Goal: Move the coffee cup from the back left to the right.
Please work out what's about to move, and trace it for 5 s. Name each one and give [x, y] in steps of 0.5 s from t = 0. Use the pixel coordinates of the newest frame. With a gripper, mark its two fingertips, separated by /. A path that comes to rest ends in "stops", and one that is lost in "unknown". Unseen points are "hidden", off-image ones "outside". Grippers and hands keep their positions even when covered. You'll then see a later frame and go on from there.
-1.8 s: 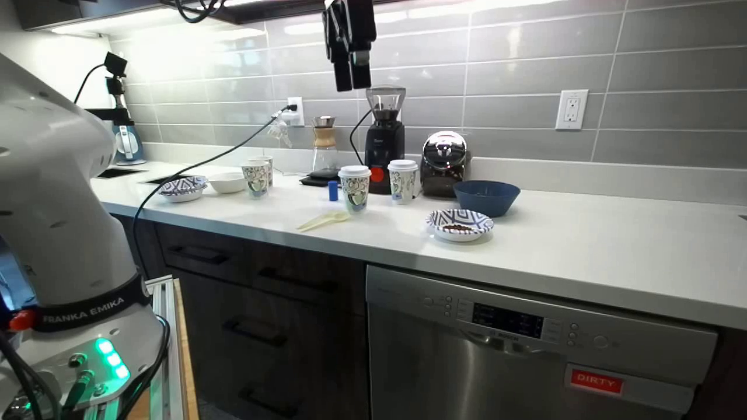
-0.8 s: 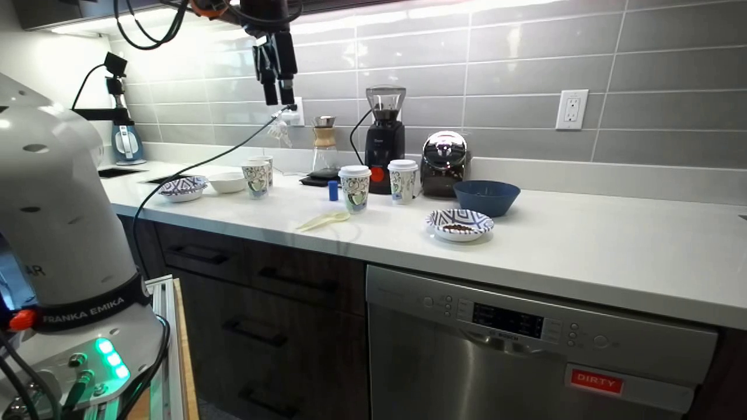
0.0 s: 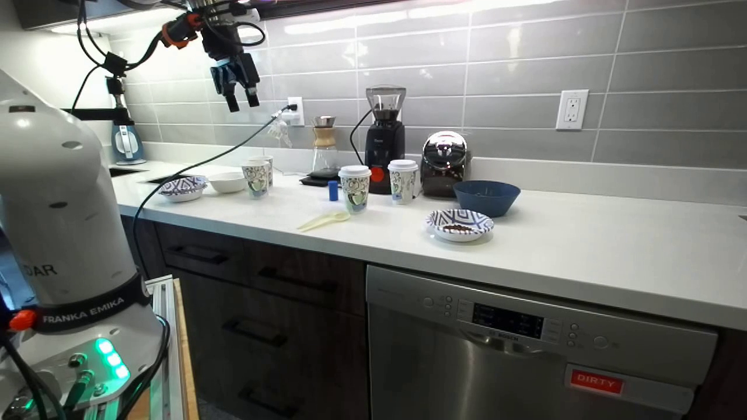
gripper: [255, 106]/[238, 111] [257, 108]/[235, 113] [259, 109]/[237, 113] [263, 113]/[237, 118] [273, 114]/[245, 120] [269, 132]/[242, 135] [269, 143]/[244, 146] [279, 150]/[256, 153] [278, 158]/[267, 160] [279, 152]/[278, 152] [279, 144]/[277, 144]

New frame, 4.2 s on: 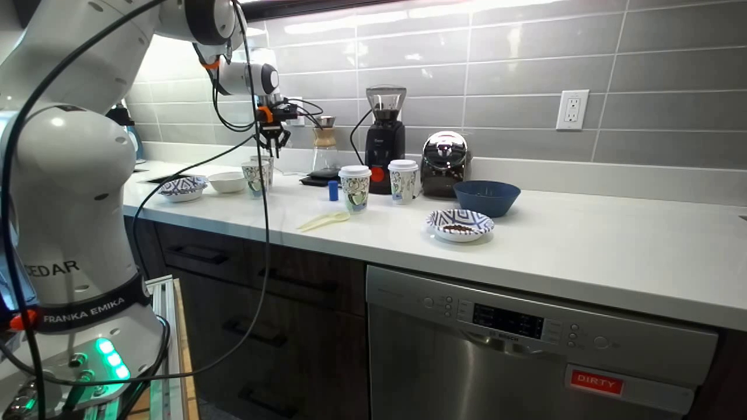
patterned paper coffee cup: [263, 173] [262, 173] [261, 173] [260, 173] [260, 172] [262, 168] [274, 159] [286, 151] [301, 146] [323, 153] [345, 159]
gripper: [278, 157]/[272, 158] [281, 146]/[281, 146] [278, 148]/[270, 148] [278, 155]/[259, 155] [271, 164]/[265, 164] [271, 158]/[271, 158] [294, 138]/[293, 138] [307, 137]/[306, 137] [307, 137]/[307, 137] [331, 136]/[331, 136] [353, 148]/[353, 147]

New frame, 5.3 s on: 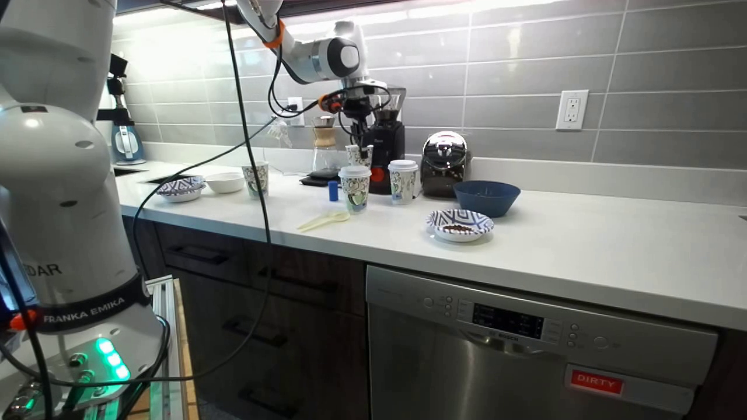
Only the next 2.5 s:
patterned paper coffee cup: [360, 163] [362, 170] [364, 176] stops
gripper: [365, 157]/[365, 157] [368, 170]/[368, 170] [373, 173]/[371, 171] [372, 153]/[361, 149] [330, 142]/[312, 135] [301, 129]/[280, 124]

